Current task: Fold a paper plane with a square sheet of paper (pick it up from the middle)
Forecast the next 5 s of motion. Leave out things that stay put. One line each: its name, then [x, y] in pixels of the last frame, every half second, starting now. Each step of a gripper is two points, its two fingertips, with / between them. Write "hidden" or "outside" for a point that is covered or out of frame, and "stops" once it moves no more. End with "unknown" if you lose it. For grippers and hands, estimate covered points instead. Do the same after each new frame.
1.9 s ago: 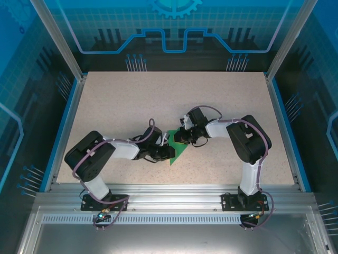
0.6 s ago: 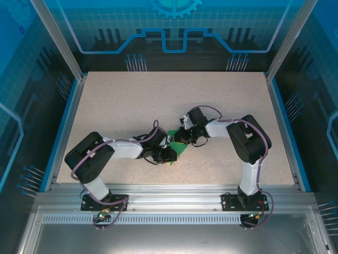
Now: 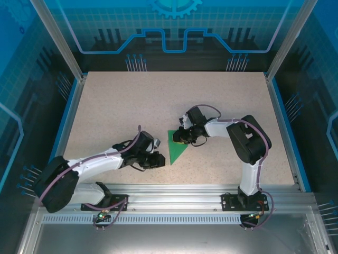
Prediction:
robot's left gripper: [162, 165]/[165, 164] [165, 152]/[168, 152] [171, 149]/[173, 149] [170, 151]/[172, 151] [170, 151]/[172, 151] [170, 151]/[172, 151] [170, 151]/[172, 151] [171, 152]/[173, 151] [172, 153]/[173, 152] stops
robot's right gripper: [173, 141]/[176, 141] [179, 137]/[185, 138] [183, 146]/[190, 148] [182, 146]/[189, 148] [182, 145]/[189, 147] [183, 143]/[190, 146] [183, 141]/[189, 143] [180, 142]/[186, 144] [178, 144]/[183, 147] [177, 144]/[181, 146] [174, 144]/[177, 146]

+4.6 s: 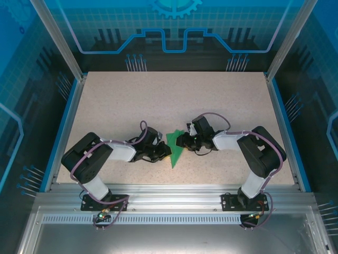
green folded paper: [175, 146] [179, 142] [182, 138] [185, 141] [186, 150] [177, 153] [169, 156] [169, 156] [171, 156] stops
robot's left gripper: [170, 154]/[171, 154] [170, 154]/[171, 153] [169, 154]/[171, 152] [154, 148]/[159, 145] [133, 151]/[140, 147] [128, 156]/[135, 151] [140, 161]/[148, 156] [149, 163]/[158, 159] [154, 164]/[163, 161] [160, 165]/[169, 161] [166, 161]/[172, 158]
robot's right gripper: [176, 144]/[180, 146] [175, 144]/[177, 146] [176, 145]/[176, 145] [194, 132]/[195, 132] [180, 151]/[183, 149] [163, 159]/[174, 154] [177, 155]/[180, 154] [174, 158]/[175, 158] [180, 161]/[181, 161] stops

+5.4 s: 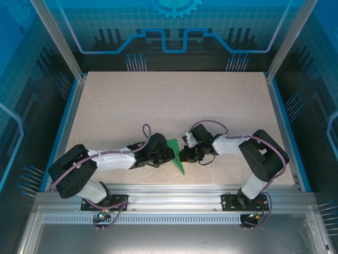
robot's left gripper: [171, 157]/[173, 156] [172, 154]/[173, 154] [175, 153]/[175, 153] [175, 153]/[175, 153] [175, 153]/[175, 153] [176, 153]/[176, 153] [176, 153]/[176, 153] [171, 155]/[178, 152] [168, 153]/[177, 149] [173, 150]/[179, 147] [175, 152]/[181, 150]
robot's right gripper: [179, 160]/[181, 161] [184, 155]/[187, 155] [179, 162]/[185, 159] [177, 166]/[182, 161] stops

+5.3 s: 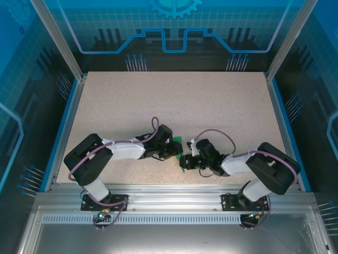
robot's left gripper: [176, 154]/[181, 151] [177, 153]/[182, 151] [178, 150]/[184, 147] [180, 148]/[187, 145] [182, 146]/[189, 144] [182, 146]/[189, 143] stops
robot's right gripper: [179, 162]/[180, 162] [181, 162]/[183, 161] [184, 157]/[184, 157] [186, 159]/[186, 159] [185, 156]/[188, 157] [185, 155]/[190, 155] [185, 155]/[187, 155] [182, 154]/[183, 154] [181, 153]/[183, 154] [181, 153]/[186, 154] [181, 153]/[187, 154]

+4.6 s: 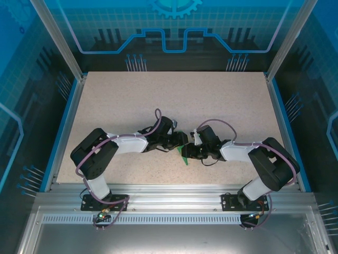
robot's right gripper: [182, 153]/[187, 154] [181, 153]/[187, 154] [182, 153]/[188, 153] [183, 153]/[186, 153] [183, 153]/[186, 153] [184, 153]/[186, 153] [184, 153]/[187, 153] [182, 153]/[183, 153] [183, 158]/[184, 158] [184, 160]/[185, 160] [185, 160]/[187, 160]

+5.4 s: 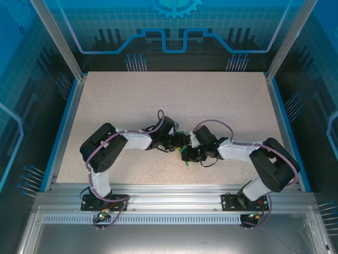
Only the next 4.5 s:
robot's left gripper: [182, 147]/[188, 144] [182, 147]/[188, 144] [182, 147]/[188, 144] [182, 147]/[189, 144] [182, 147]/[189, 144] [182, 147]/[189, 144] [182, 147]/[189, 144] [181, 140]/[189, 138] [181, 140]/[189, 137] [179, 142]/[187, 140]
robot's right gripper: [182, 159]/[184, 159] [185, 162]/[186, 162] [188, 166]/[189, 166] [181, 156]/[183, 157] [186, 164]/[188, 164] [184, 158]/[186, 158] [185, 160]/[185, 160] stops

